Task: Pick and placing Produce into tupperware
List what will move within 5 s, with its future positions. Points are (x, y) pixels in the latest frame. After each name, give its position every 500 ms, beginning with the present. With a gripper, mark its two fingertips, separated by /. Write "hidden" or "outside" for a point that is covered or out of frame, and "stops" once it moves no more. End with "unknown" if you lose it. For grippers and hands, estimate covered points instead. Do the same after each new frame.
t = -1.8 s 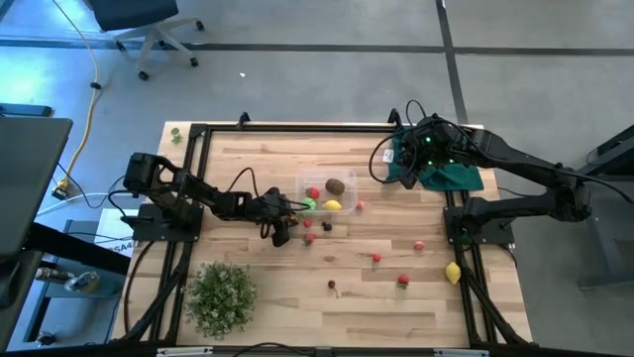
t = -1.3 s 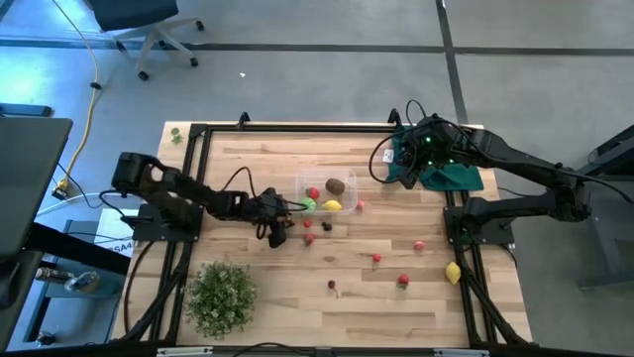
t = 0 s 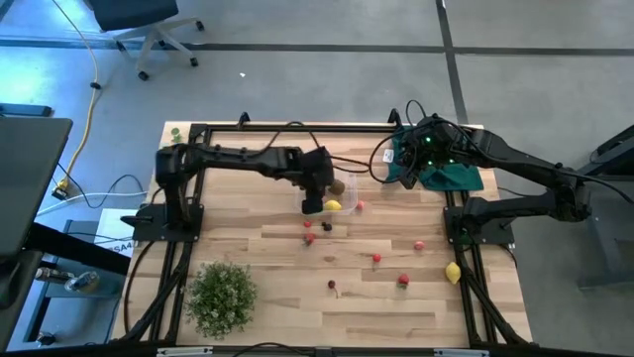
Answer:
robot's left gripper: (324, 186)/(324, 194) (325, 194)/(325, 202) (324, 193)/(324, 204) (326, 190)/(326, 201) (321, 186)/(321, 197) (321, 223)/(320, 233) (322, 219)/(322, 229) (325, 218)/(325, 228) (326, 210)/(326, 219) (318, 213)/(318, 223) (311, 218)/(308, 228)

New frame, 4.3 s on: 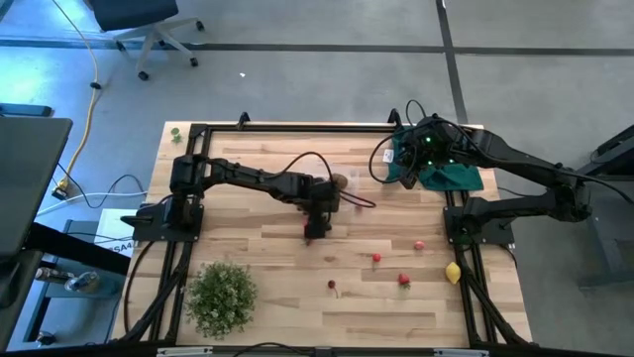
robot's left gripper: (324, 211)/(324, 221) (314, 216)/(311, 225) (310, 219)/(307, 228) stops

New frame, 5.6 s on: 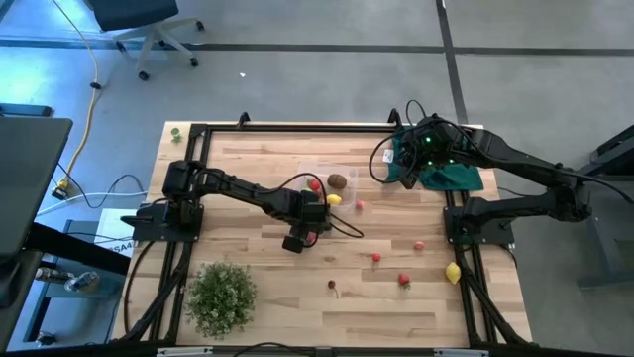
robot's left gripper: (308, 223)/(307, 229) (307, 223)/(306, 229) (309, 211)/(308, 218) (321, 182)/(321, 189) (323, 195)/(323, 201) (323, 196)/(322, 202) (323, 195)/(322, 203) (323, 192)/(322, 202) (317, 184)/(316, 196) (308, 215)/(308, 227) (304, 228)/(311, 237)

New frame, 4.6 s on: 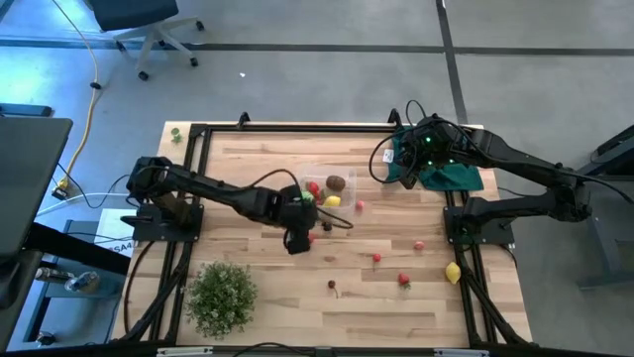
robot's left gripper: (307, 216)/(309, 228) (304, 231)/(310, 239) (309, 236)/(316, 244) (306, 233)/(313, 241) (311, 237)/(313, 248) (305, 236)/(306, 247) (309, 235)/(309, 247) stops

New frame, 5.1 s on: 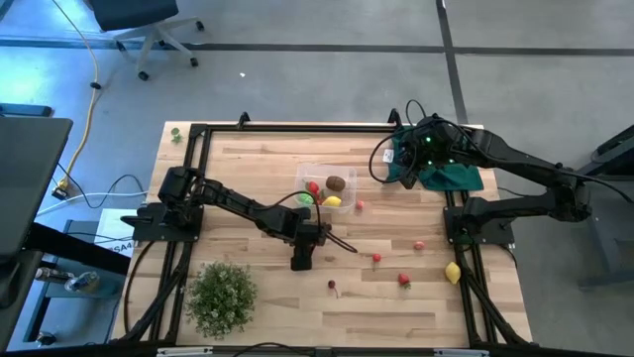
robot's left gripper: (309, 239)/(309, 248) (309, 238)/(309, 247) (322, 197)/(324, 207) (323, 174)/(324, 183) (322, 180)/(323, 188) (322, 180)/(323, 188) (322, 181)/(324, 189) (321, 178)/(323, 191) (332, 168)/(333, 178) (325, 192)/(324, 203) (323, 214)/(324, 225)

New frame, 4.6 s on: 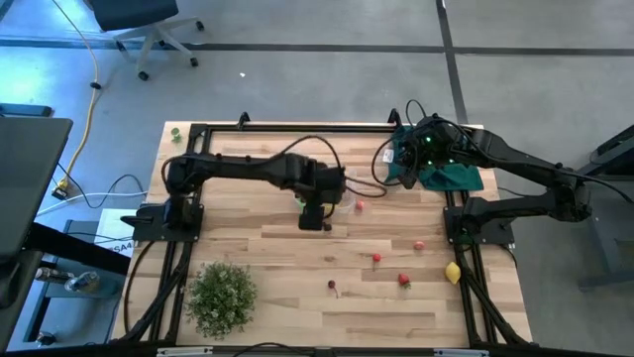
robot's left gripper: (322, 196)/(321, 207) (327, 217)/(327, 228) (326, 221)/(327, 232) (331, 226)/(332, 237) (329, 224)/(330, 235) stops

